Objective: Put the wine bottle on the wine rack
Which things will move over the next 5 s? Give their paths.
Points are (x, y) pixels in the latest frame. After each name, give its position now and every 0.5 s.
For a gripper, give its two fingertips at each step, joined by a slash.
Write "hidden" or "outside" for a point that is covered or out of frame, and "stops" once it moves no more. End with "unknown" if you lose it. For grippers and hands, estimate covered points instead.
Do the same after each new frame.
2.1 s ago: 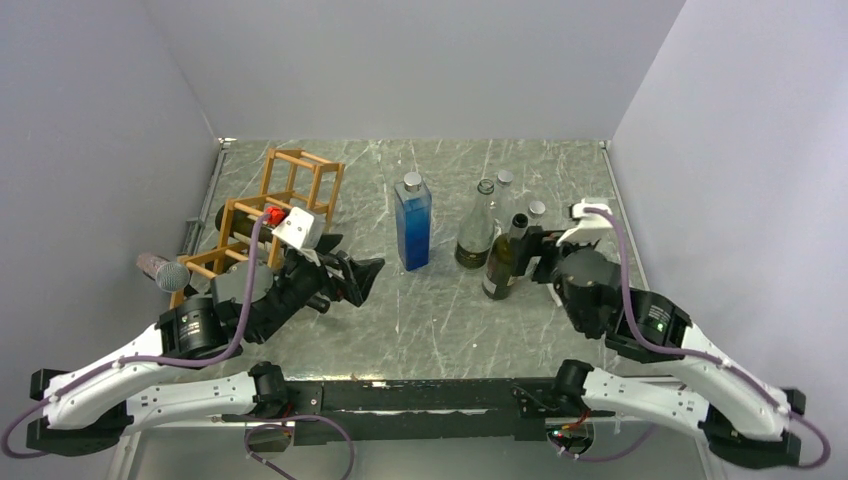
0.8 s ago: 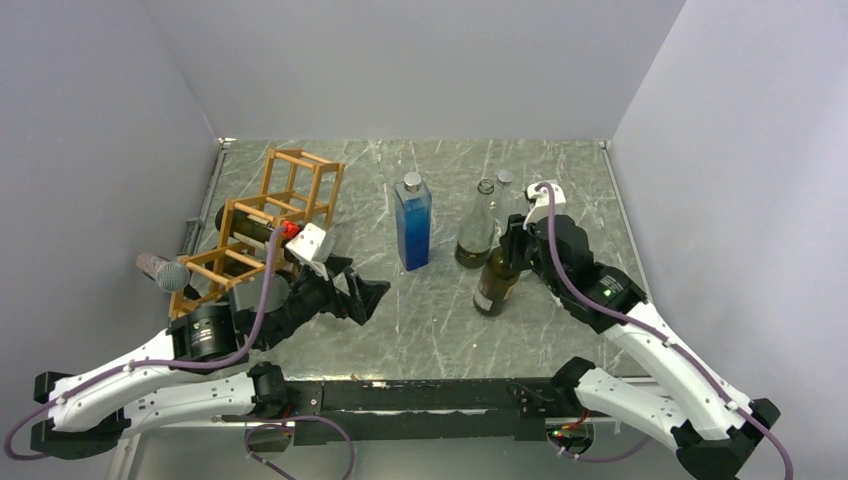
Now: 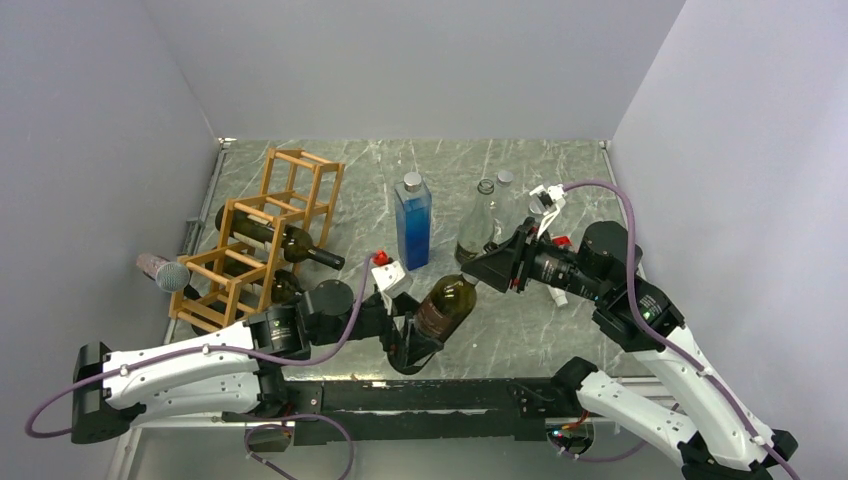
olive wine bottle with brown label: (447, 308) (439, 310) (431, 326) (445, 322) (430, 327) (429, 332) (430, 330) (433, 321) (429, 325) (425, 324) (426, 313)
robot's left gripper: (425, 310)/(443, 344) (428, 328)/(435, 359) (413, 332)/(421, 367) (409, 324)/(416, 362) (399, 316)/(401, 356) (397, 312)/(394, 352) (399, 305)/(393, 344) (403, 295)/(397, 334) (399, 299)/(392, 337) (394, 297)/(387, 336) (397, 275)/(399, 324)
robot's right gripper: (463, 263)/(469, 258) (457, 266)/(461, 260) (456, 267)/(471, 249) (491, 255)/(518, 226) (472, 308)/(489, 272) (467, 327)/(479, 289) (467, 342)/(476, 305) (463, 354)/(471, 321) (462, 353)/(464, 341) (454, 350)/(458, 337) (460, 342)/(465, 331)

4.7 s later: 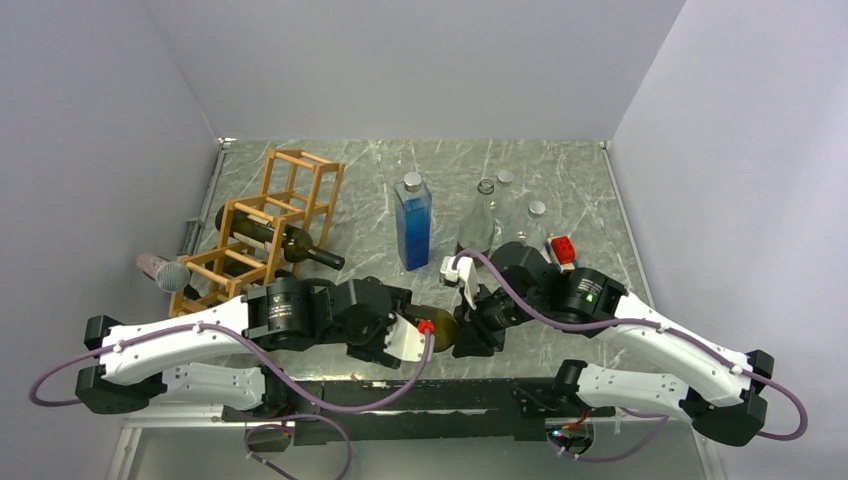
olive wine bottle with brown label: (424, 324) (428, 306) (415, 294) (395, 283) (372, 271) (352, 257) (343, 247) (331, 239) (322, 235) (315, 232) (309, 229)
robot's left gripper: (391, 298)/(385, 337) (388, 269)/(396, 319) (356, 234)/(390, 274) (300, 195)/(352, 214) (289, 178)/(338, 184) (261, 179)/(309, 175) (241, 189)/(289, 178) (238, 191)/(285, 180) (241, 196)/(287, 185) stops
robot's right gripper: (454, 350)/(457, 339) (467, 340)/(473, 329) (462, 330)/(469, 320) (433, 316)/(441, 306) (406, 305)/(413, 296) (389, 285)/(395, 275) (380, 275)/(386, 265) (370, 267)/(376, 257) (359, 261)/(364, 251) (348, 257)/(353, 248) (341, 255)/(346, 246)

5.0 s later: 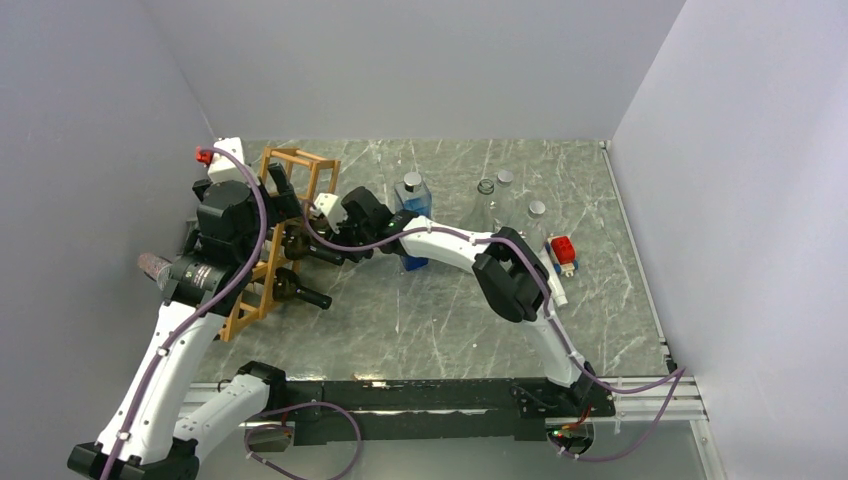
robot's left gripper: (243, 197)/(289, 186) (242, 196)/(288, 185) (242, 195)/(288, 184) (240, 195)/(286, 184) (239, 201)/(286, 191) (248, 205)/(293, 199) (268, 208)/(310, 218) (278, 220)/(318, 232) (279, 230)/(319, 241) stops
robot's right gripper: (341, 255)/(346, 246) (332, 253)/(338, 245) (320, 251)/(335, 232) (333, 247)/(350, 225) (339, 244)/(357, 222) (345, 235)/(365, 213) (362, 199)/(392, 169) (388, 213)/(424, 189) (392, 206)/(429, 187) (400, 201)/(439, 184) (399, 194)/(431, 184)

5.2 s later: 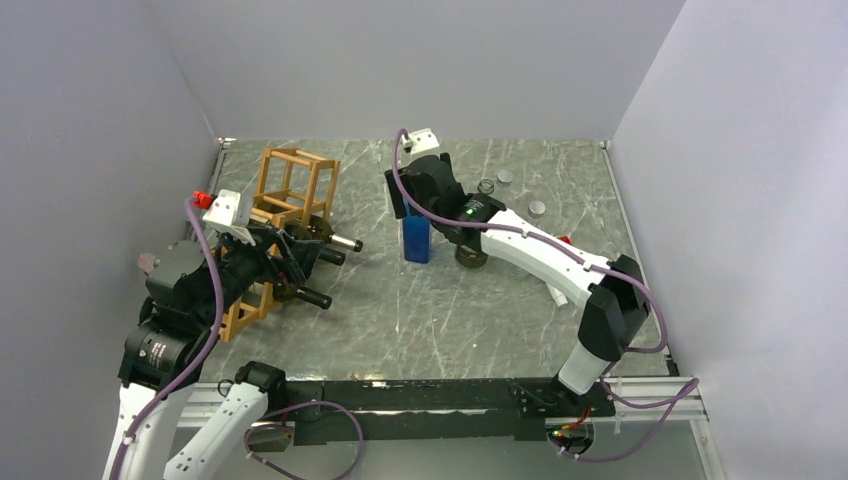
square blue bottle: (416, 220) (420, 249) (411, 264) (417, 272) (425, 273) (433, 273) (438, 271) (439, 266) (431, 259) (422, 252) (419, 260)
robot's left gripper: (282, 231)/(322, 241) (319, 243)/(348, 261) (362, 255)/(376, 280) (393, 273)/(408, 306) (399, 282)/(417, 315) (412, 290)/(427, 327) (417, 296)/(429, 325) (393, 276)/(406, 306) (364, 244)/(379, 272) (357, 241)/(367, 267) (373, 238)/(376, 260)
robot's right gripper: (398, 197)/(431, 186) (404, 223)/(435, 206) (406, 232)/(432, 215) (406, 240)/(430, 223) (423, 231)/(446, 214) (427, 235)/(449, 221) (437, 231)/(459, 218) (454, 242)/(474, 226) (455, 246)/(482, 222) (502, 235)/(535, 201) (455, 258)/(486, 226)

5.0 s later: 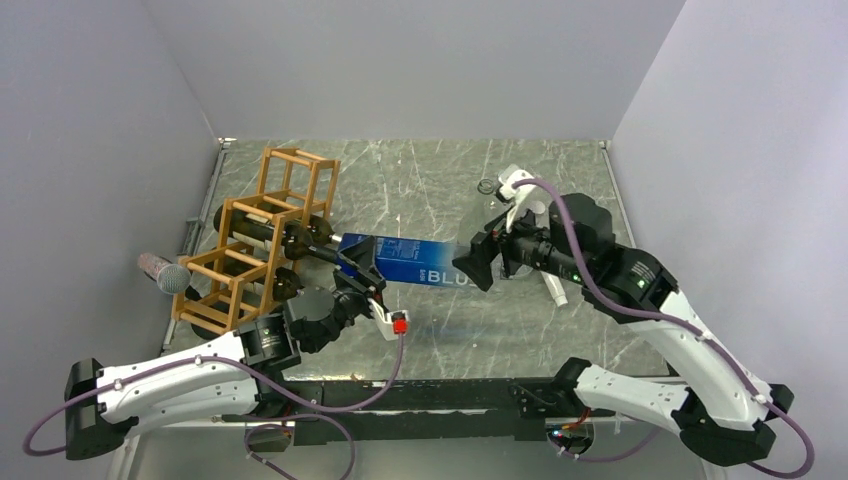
square blue bottle: (419, 261) (420, 265) (421, 268) (429, 268) (436, 268) (439, 272) (431, 282) (426, 290) (425, 294) (425, 298) (422, 303)
robot's left gripper: (374, 238)/(376, 259) (379, 239)/(380, 256) (380, 240)/(382, 256) (376, 240)/(376, 260) (367, 231)/(372, 266) (339, 230)/(367, 272) (290, 239)/(339, 243) (266, 257)/(314, 248) (258, 223)/(294, 212) (247, 217)/(266, 206) (263, 213)/(273, 205)
robot's right gripper: (454, 260)/(484, 228) (445, 292)/(463, 251) (441, 293)/(458, 254) (438, 298)/(448, 272) (435, 300)/(448, 276) (456, 299)/(477, 281) (448, 317)/(466, 303) (439, 316)/(456, 301) (435, 316)/(452, 302) (436, 323)/(453, 309) (437, 326)/(452, 312)

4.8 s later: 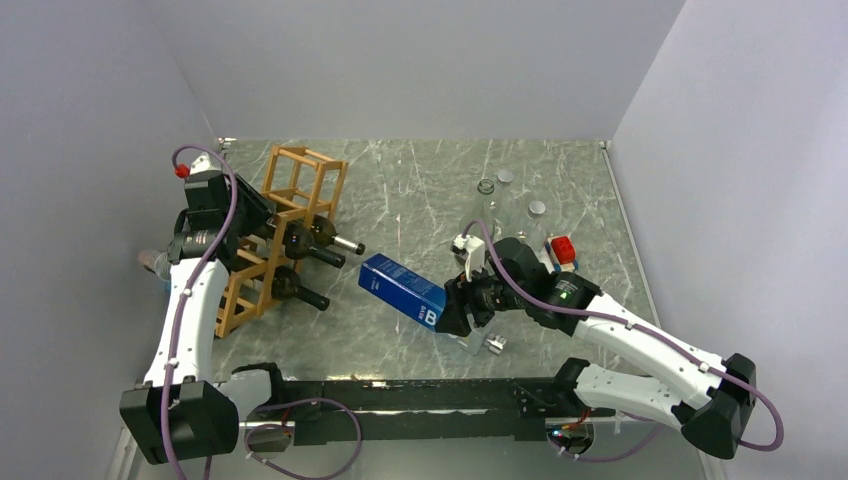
olive wine bottle with brown label: (306, 225) (313, 223) (320, 223) (330, 228) stops
square blue bottle: (424, 301) (417, 306) (404, 315) (358, 335) (330, 326) (317, 323) (299, 316) (278, 307) (262, 298) (254, 291) (252, 289)
wooden wine rack: (262, 235) (270, 233) (277, 231) (285, 232) stops
dark wine bottle with pale label: (276, 235) (282, 233) (290, 231) (299, 233) stops
dark wine bottle: (264, 274) (269, 272) (275, 271) stops
robot's left gripper: (262, 214)/(273, 205) (274, 209)/(281, 201) (287, 208)/(289, 202) (293, 211)/(294, 206) (263, 215)/(277, 181) (234, 217)/(258, 186) (209, 236)/(240, 209) (185, 257)/(223, 231) (179, 262)/(220, 237) stops
robot's right gripper: (437, 326)/(452, 311) (436, 327)/(451, 312) (422, 342)/(436, 326) (374, 357)/(388, 338) (340, 348)/(356, 329) (331, 350)/(348, 332) (315, 341)/(333, 323) (286, 332)/(307, 317) (270, 324)/(291, 310) (256, 315)/(278, 301) (254, 312)/(277, 300)

